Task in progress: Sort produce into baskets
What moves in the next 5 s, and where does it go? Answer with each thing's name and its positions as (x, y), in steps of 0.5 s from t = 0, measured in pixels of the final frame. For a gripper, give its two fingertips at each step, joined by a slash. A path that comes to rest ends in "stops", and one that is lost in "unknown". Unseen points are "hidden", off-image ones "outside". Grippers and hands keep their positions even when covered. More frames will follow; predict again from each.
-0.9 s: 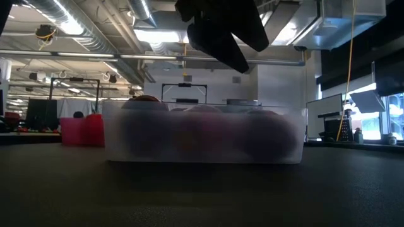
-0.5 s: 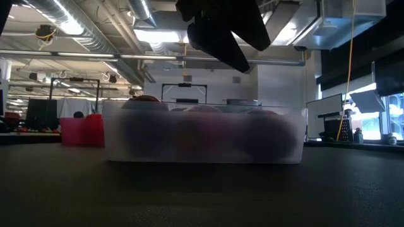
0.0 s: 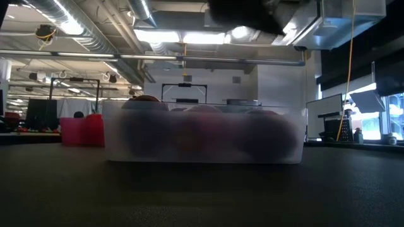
yellow lemon: hidden hidden (352, 10) (329, 15) (305, 19) (280, 28) (249, 55) (219, 80) (203, 95) hidden hidden
left gripper: (282, 35)/(300, 8) outside outside outside outside (293, 16)/(287, 24) (257, 48)/(251, 50) (225, 78)/(218, 75) (208, 97)/(198, 96) (203, 112)/(193, 111) (207, 91)/(199, 92)
right gripper: outside outside outside outside outside (366, 25)/(386, 37) (353, 81)/(366, 93) (338, 127)/(345, 139) (320, 134)/(326, 140) (313, 128)/(319, 132) (317, 118)/(322, 121)

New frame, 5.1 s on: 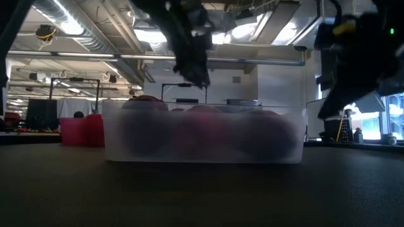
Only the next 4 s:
left gripper: (208, 86)/(200, 88) (178, 68)/(170, 69) (149, 49)/(140, 50) (133, 45)/(126, 47) (112, 42)/(108, 45) (104, 43)/(100, 46) (99, 44)/(96, 47) stops
right gripper: (318, 116)/(323, 119) (315, 89)/(319, 92) (311, 62)/(315, 65) (328, 49)/(327, 55) (340, 36)/(335, 45) (341, 35)/(335, 45) (340, 37)/(334, 47) stops

